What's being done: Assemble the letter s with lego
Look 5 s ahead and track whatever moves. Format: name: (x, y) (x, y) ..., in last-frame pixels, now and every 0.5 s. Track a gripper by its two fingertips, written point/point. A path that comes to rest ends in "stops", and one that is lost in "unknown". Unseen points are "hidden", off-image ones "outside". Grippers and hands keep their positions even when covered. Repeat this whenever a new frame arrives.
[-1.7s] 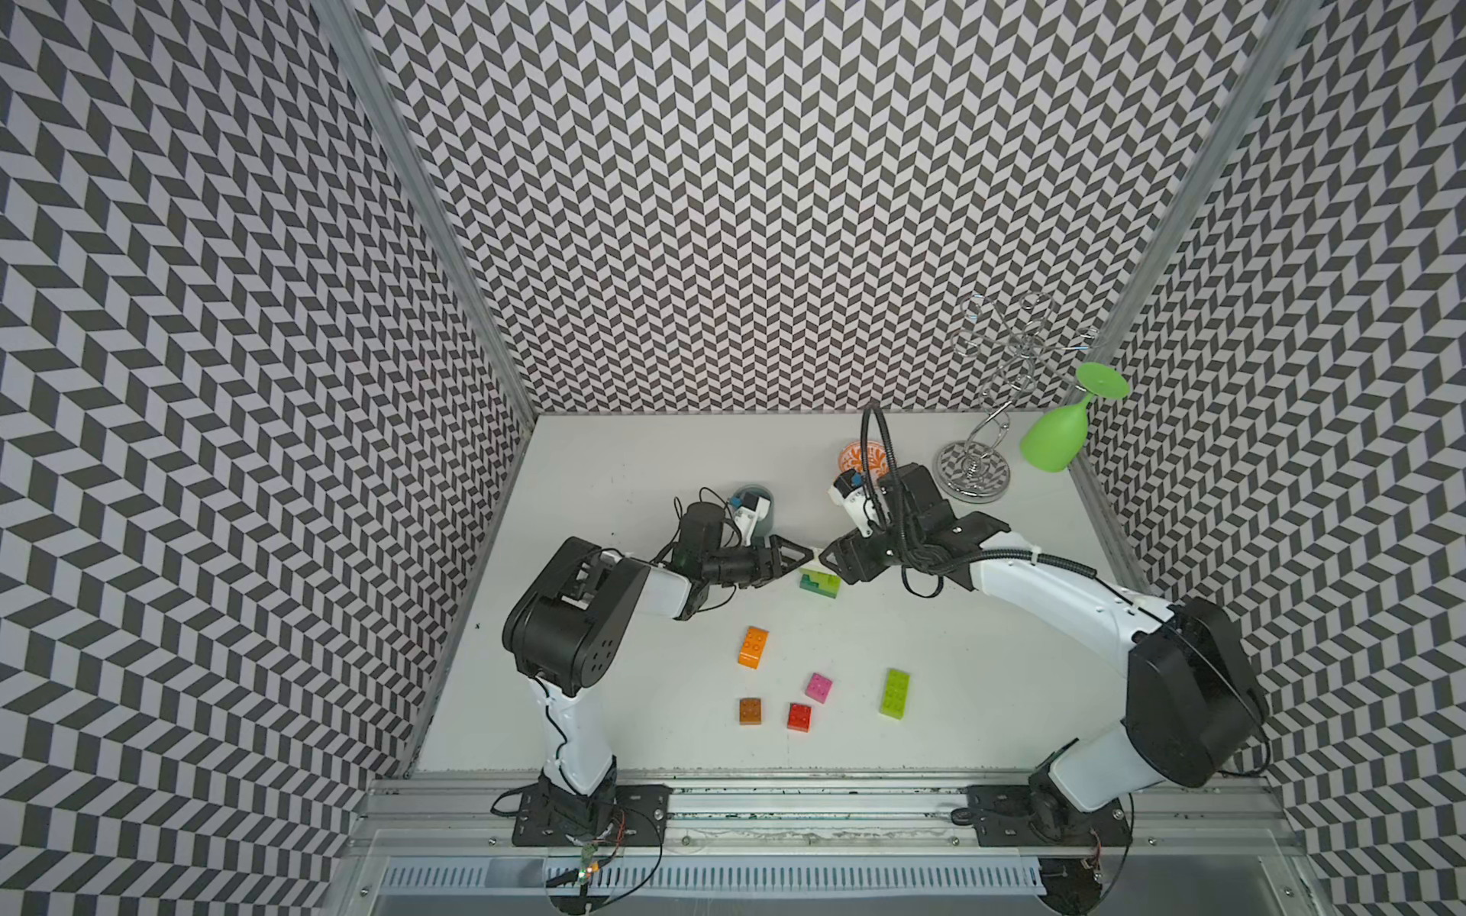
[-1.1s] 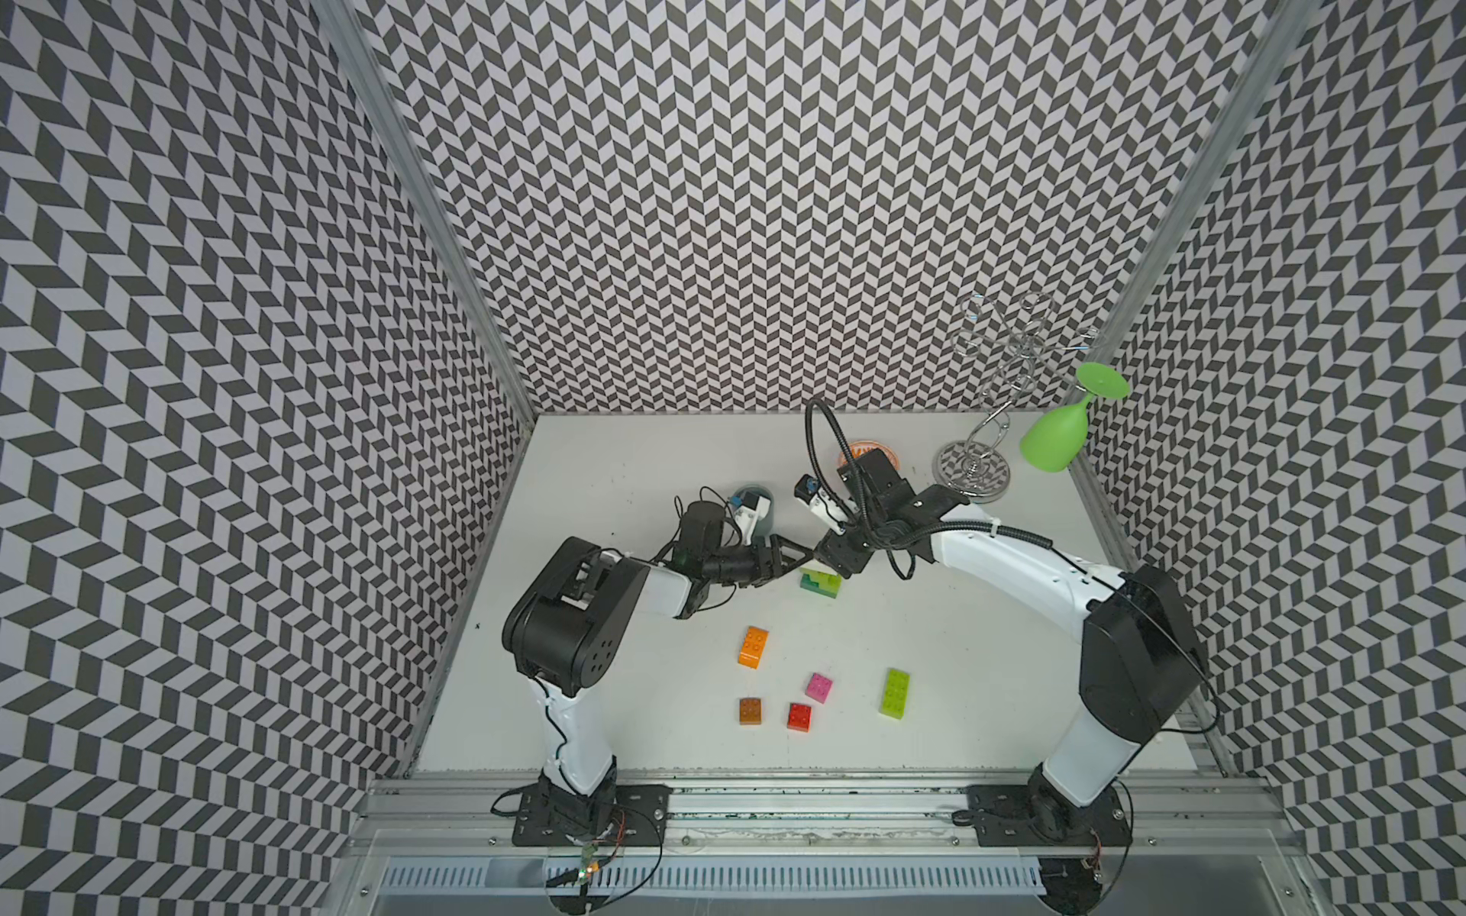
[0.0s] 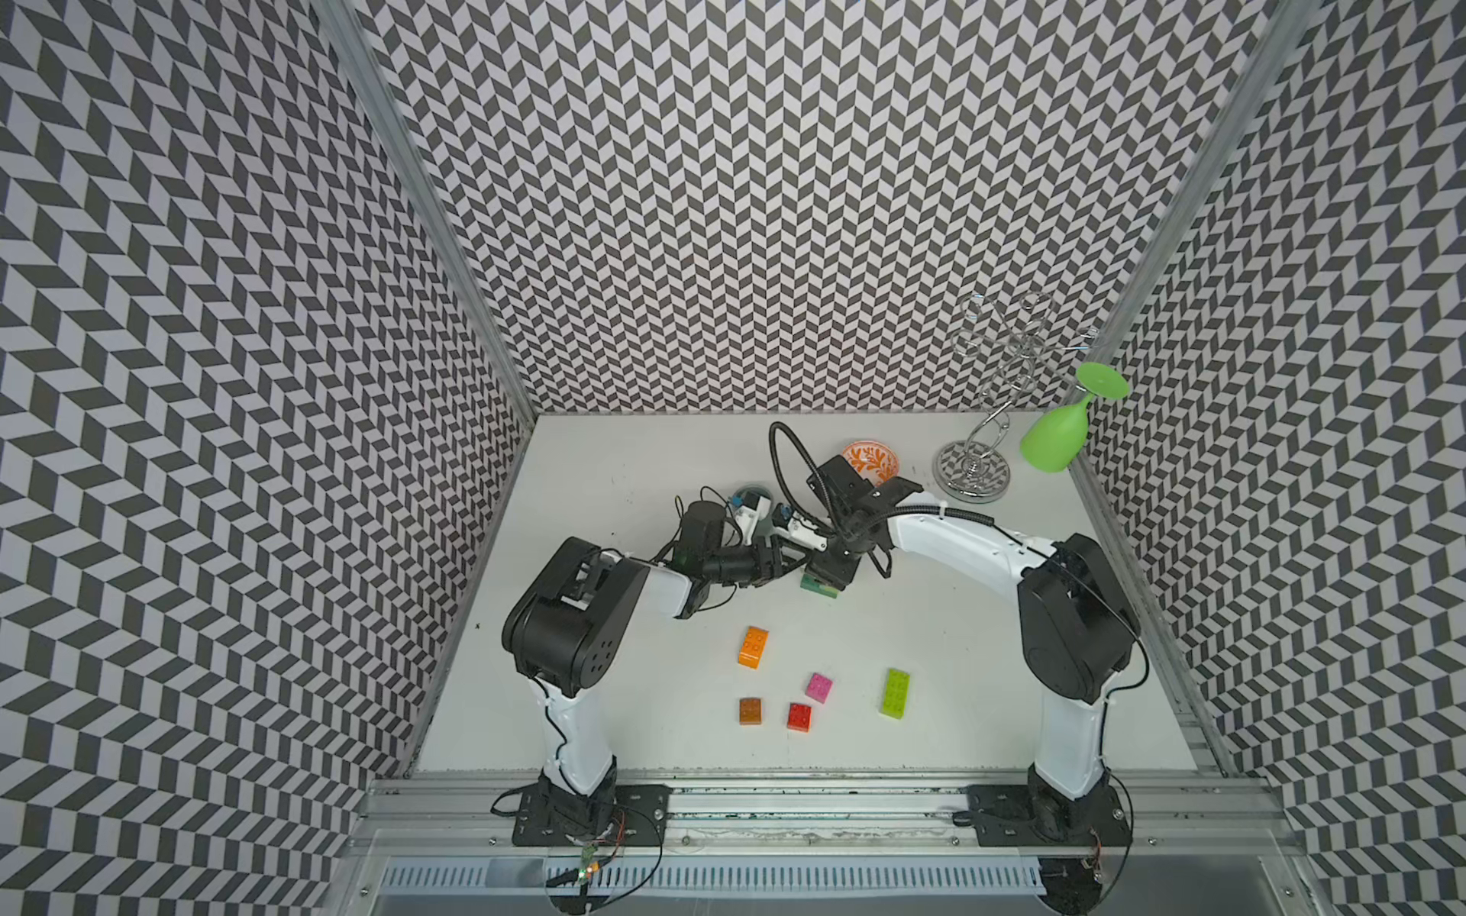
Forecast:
robot's left gripper: (799, 564)/(815, 556) (799, 564)/(815, 557) (799, 565)/(815, 557) (798, 568)/(815, 561) (797, 563)/(814, 555) (771, 557)/(791, 547) (723, 541)/(744, 529) (688, 548)/(711, 535) (682, 551)/(706, 537) (672, 550)/(697, 535) (667, 556)/(692, 541)
robot's right gripper: (813, 580)/(825, 549) (814, 579)/(825, 551) (814, 580)/(824, 554) (818, 580)/(825, 564) (822, 577)/(827, 562) (834, 576)/(841, 561) (800, 617)/(807, 601) (793, 647)/(800, 631) (797, 656)/(809, 627) (790, 640)/(807, 599) (801, 654)/(815, 612)

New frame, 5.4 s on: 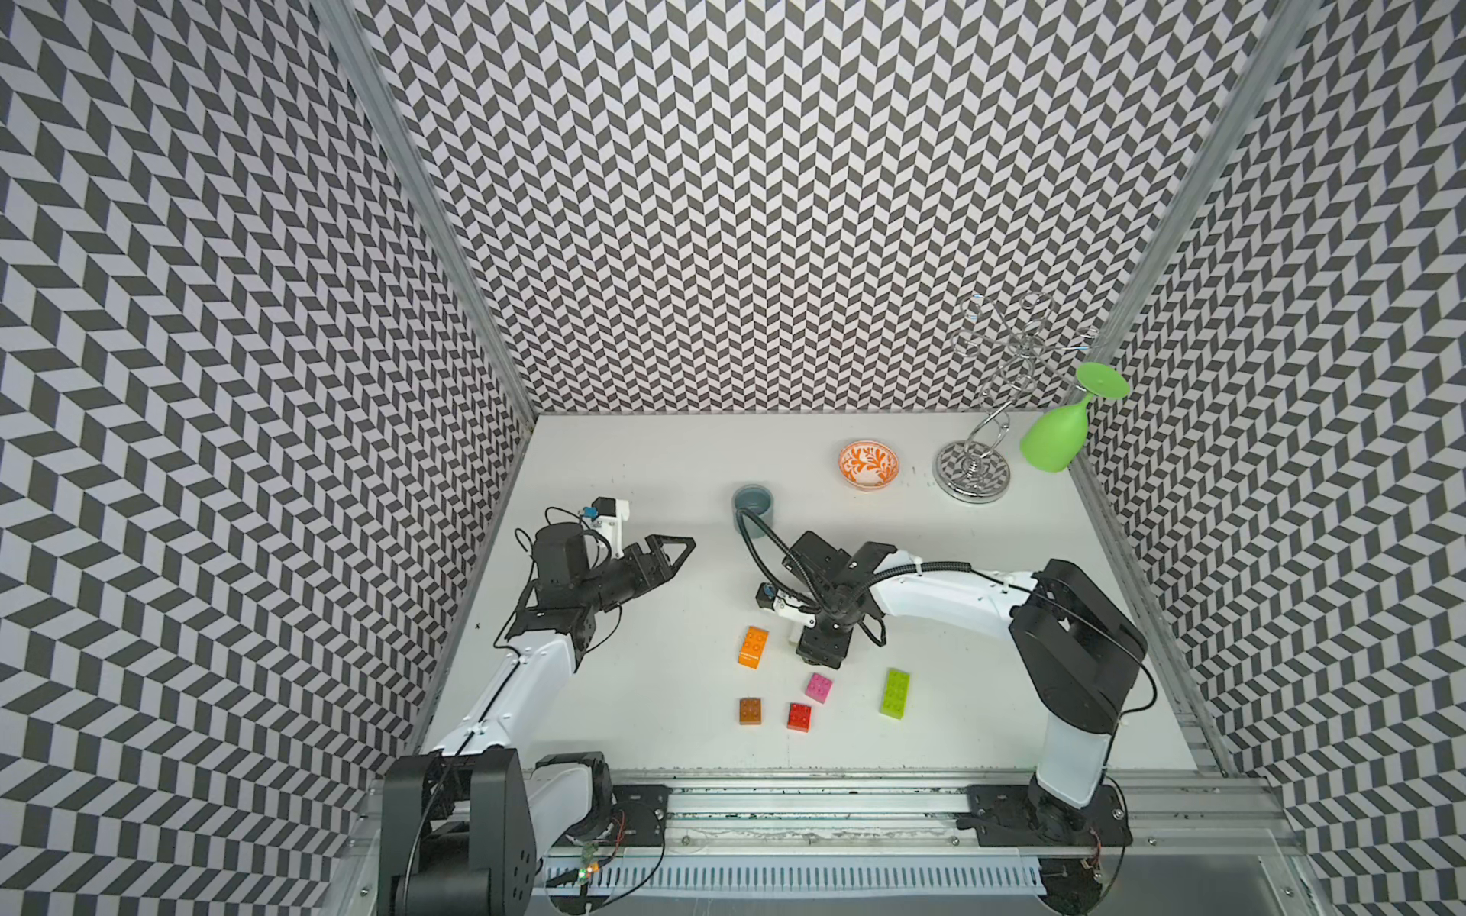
dark green and lime lego stack: hidden hidden hidden hidden (829, 586) (829, 586) (829, 586) (829, 586) (819, 593) (793, 611) (795, 614)
white lego brick: (809, 643) (809, 643) (809, 643) hidden hidden hidden hidden hidden hidden (795, 595) (795, 595)
robot's right gripper: (808, 661)/(818, 623) (807, 657)/(814, 628) (807, 649)/(811, 632) (821, 570)/(828, 555) (830, 572)/(836, 557) (833, 578)/(838, 563) (830, 581)/(835, 566) (829, 581)/(835, 566) (828, 581)/(833, 567) (792, 610)/(792, 593) (793, 618)/(794, 594)

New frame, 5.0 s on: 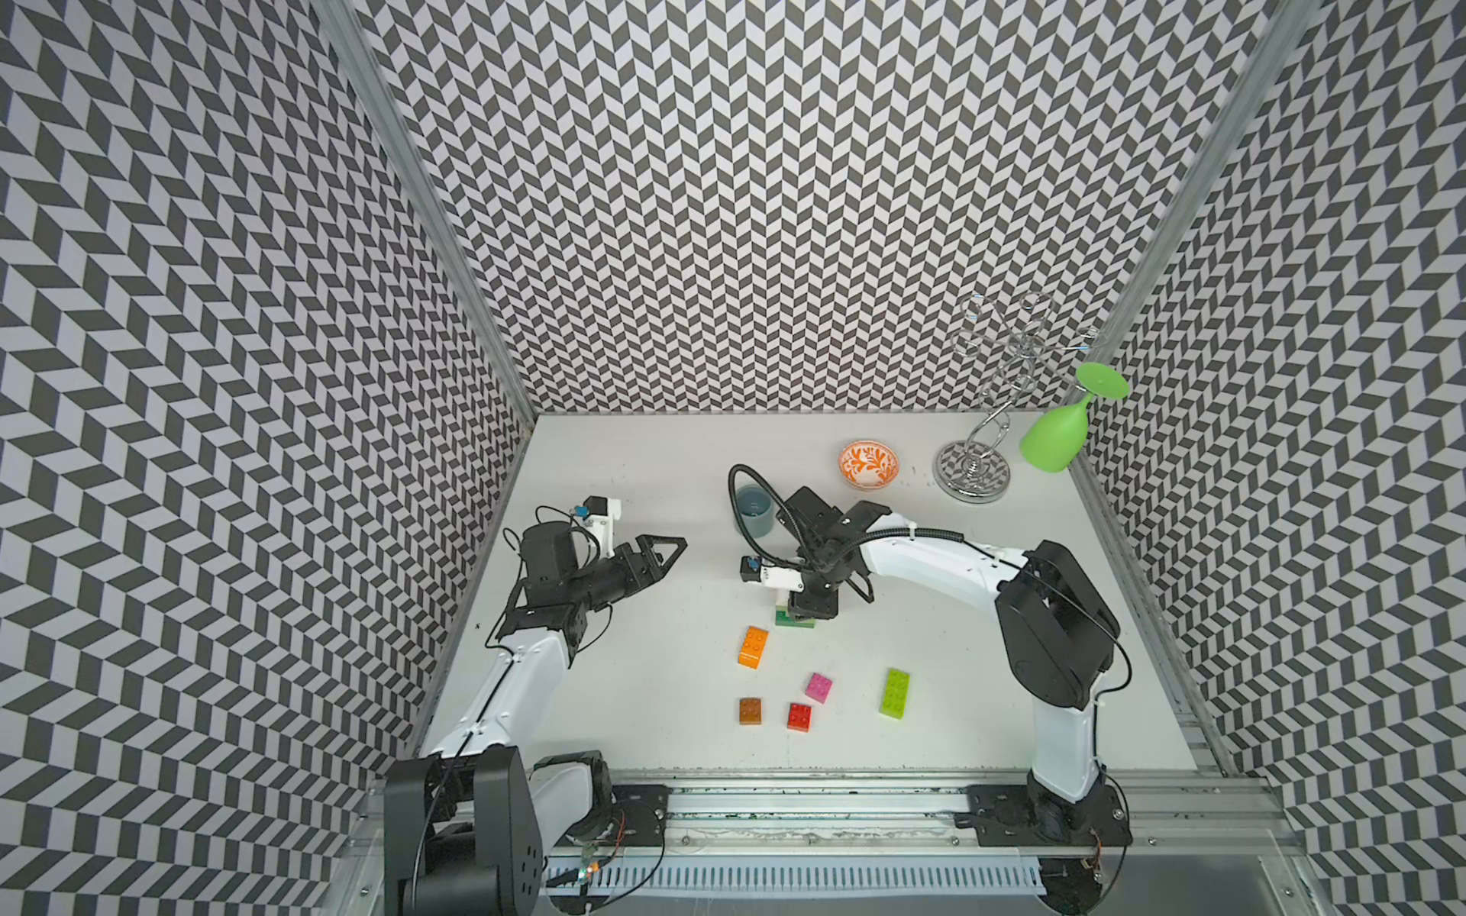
dark green and lime lego stack: (795, 614) (795, 614) (795, 614) (795, 614) (795, 614) (793, 615) (788, 618) (787, 613) (781, 595) (788, 559) (793, 553)
white lego brick: (795, 595) (795, 595) (795, 595) (795, 595) (795, 595) (794, 596) (790, 600) (789, 595) (781, 572) (788, 529) (798, 524)
robot's right gripper: (793, 618)/(794, 594) (794, 618)/(796, 577) (821, 617)/(837, 566) (830, 646)/(854, 598) (809, 646)/(832, 601) (796, 644)/(814, 604) (796, 651)/(809, 618) (791, 633)/(798, 616) (787, 604)/(793, 590) (797, 566)/(804, 559) (801, 562)/(808, 559)

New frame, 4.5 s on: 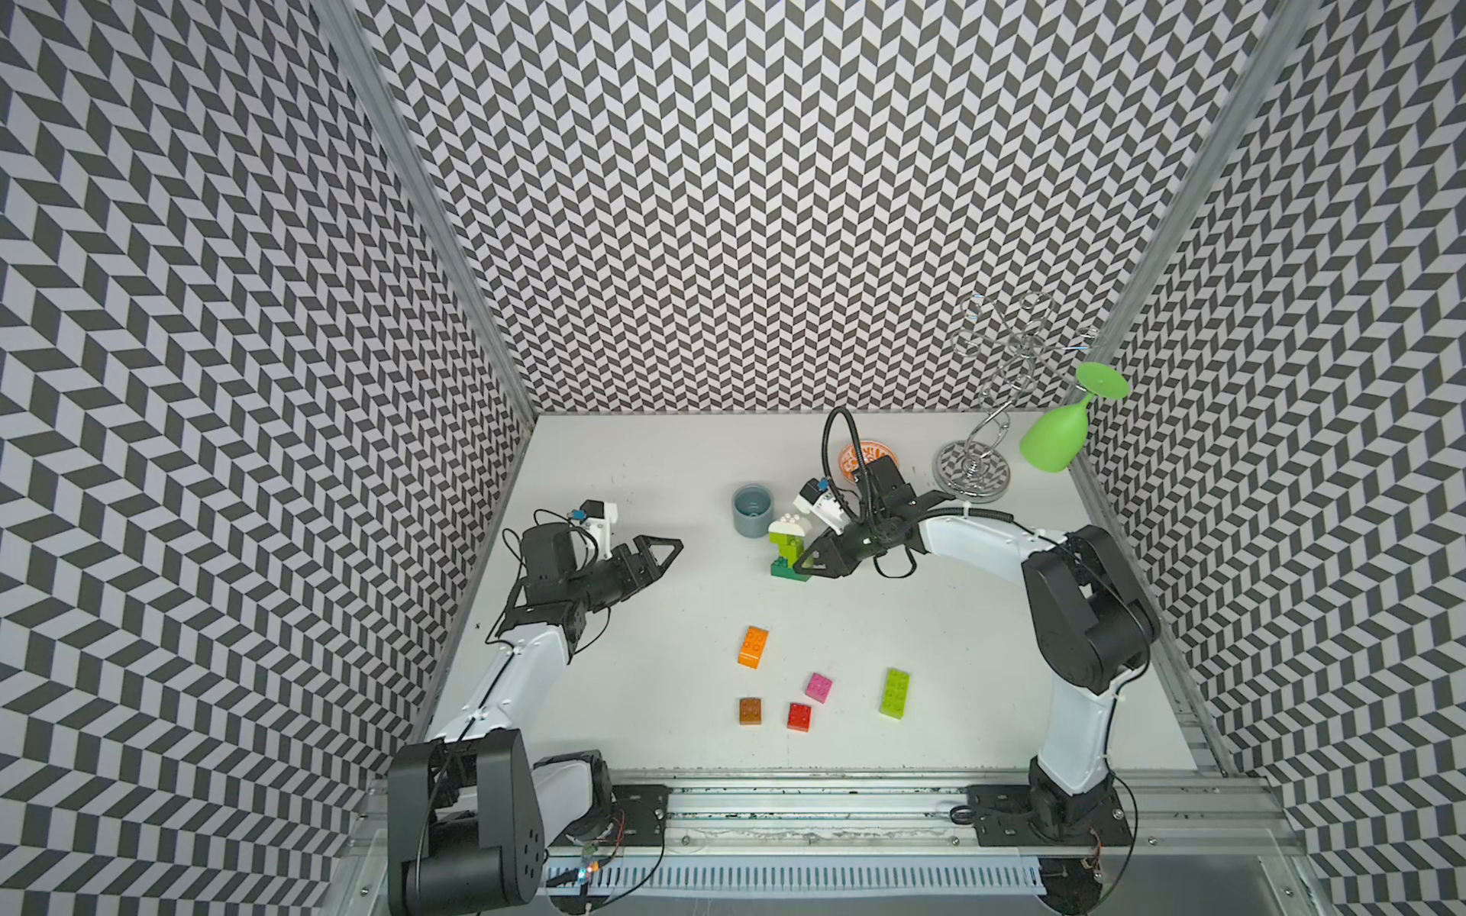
white lego brick: (788, 529) (798, 524) (808, 518) stops
robot's left gripper: (657, 561)/(681, 545) (657, 561)/(680, 544) (655, 560)/(678, 544) (654, 560)/(678, 543) (654, 560)/(678, 543) (650, 560)/(676, 543) (724, 578)/(762, 576) (880, 650)/(929, 671) (880, 668)/(920, 690) (884, 684)/(915, 706) (870, 668)/(886, 683)
robot's right gripper: (797, 566)/(804, 559) (801, 562)/(808, 559) (809, 555)/(817, 554) (808, 552)/(817, 552) (810, 547)/(820, 547) (826, 527)/(842, 525) (879, 504)/(928, 493) (962, 463)/(1024, 471) (960, 487)/(1023, 494) stops

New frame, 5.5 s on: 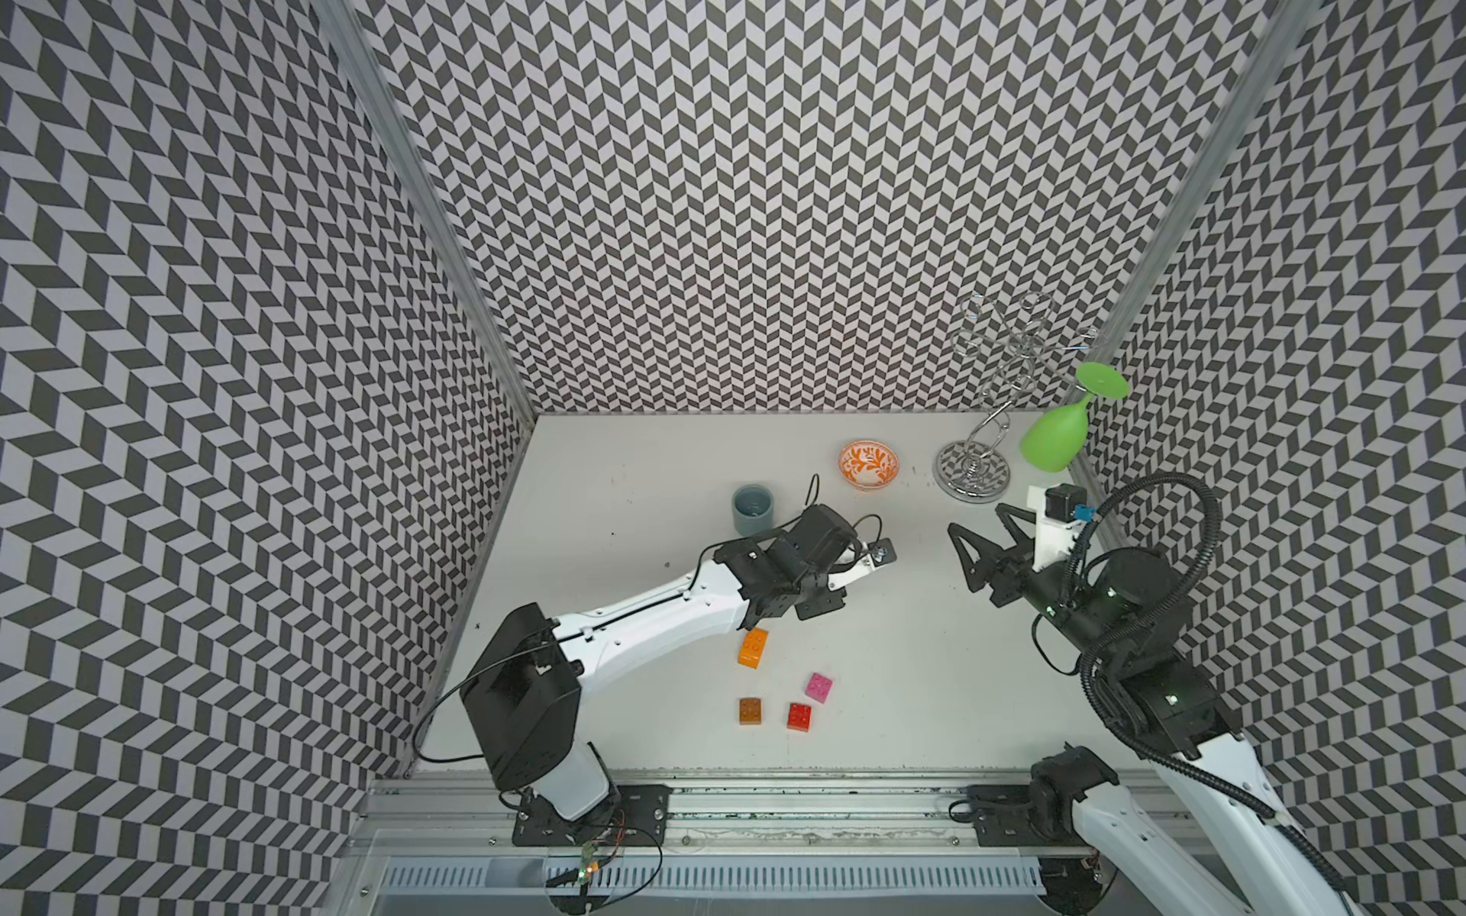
robot's left gripper: (830, 562)/(836, 582) (814, 603)/(816, 622) (815, 593)/(818, 636) (761, 487)/(790, 523) (652, 535)/(683, 538) (657, 553)/(688, 554) stops
robot's right gripper: (949, 525)/(994, 508) (942, 530)/(985, 509) (936, 525)/(982, 507) (895, 523)/(933, 522) (816, 646)/(847, 653) (799, 663)/(835, 681) (799, 672)/(827, 686) (804, 677)/(822, 685) (794, 677)/(818, 686) (799, 685)/(817, 689) (793, 637)/(812, 638)

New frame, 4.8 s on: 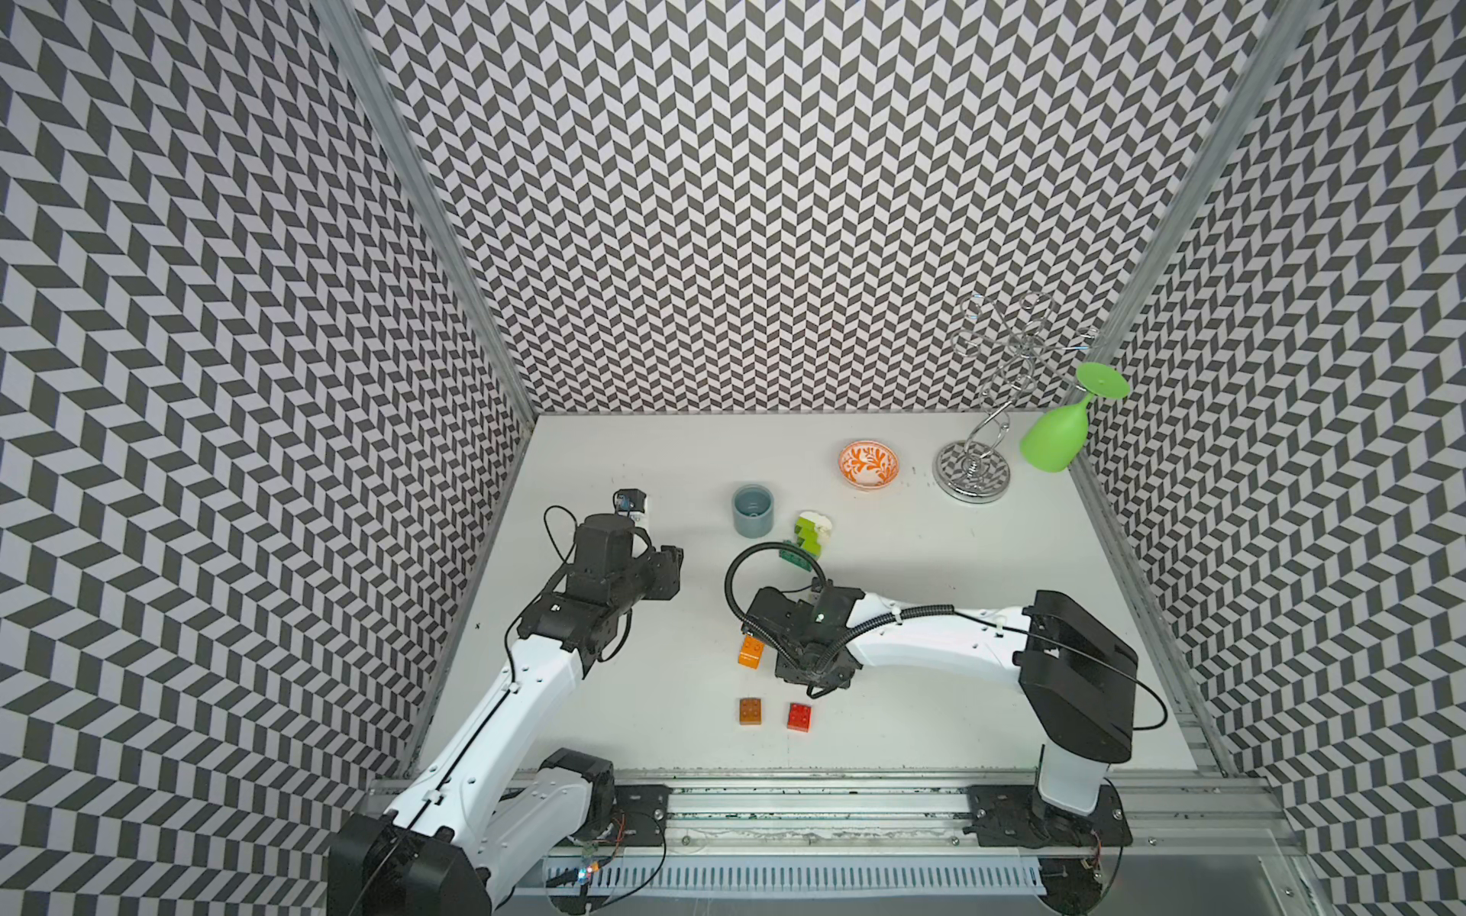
robot's right gripper: (798, 666)/(817, 669) (812, 598)/(830, 597) (804, 590)/(821, 587) (806, 601)/(823, 597) (809, 603)/(825, 600) (809, 608)/(825, 605) stops

